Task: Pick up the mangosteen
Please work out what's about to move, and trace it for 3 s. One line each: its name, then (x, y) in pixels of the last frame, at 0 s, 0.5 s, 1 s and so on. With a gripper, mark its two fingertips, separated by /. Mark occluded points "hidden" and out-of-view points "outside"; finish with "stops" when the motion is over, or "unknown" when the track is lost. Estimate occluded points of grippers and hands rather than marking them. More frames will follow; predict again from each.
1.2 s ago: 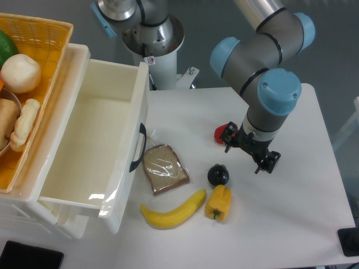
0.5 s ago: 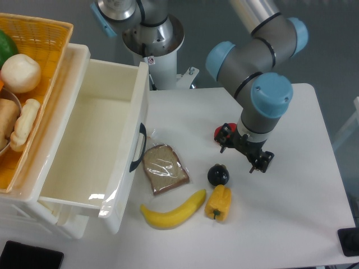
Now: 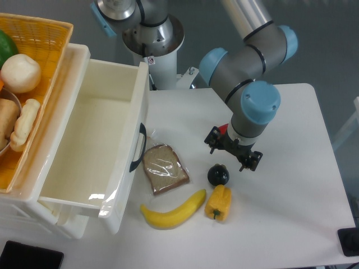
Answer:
dark purple mangosteen: (218, 175) (218, 175) (218, 175) (218, 176) (218, 176) (226, 180) (248, 179)
gripper: (241, 166)/(214, 150) (238, 174)/(212, 159) (243, 177)/(216, 165) (238, 179)/(211, 168) (225, 179)/(212, 174) (228, 180)/(225, 179) (249, 182)/(249, 182)

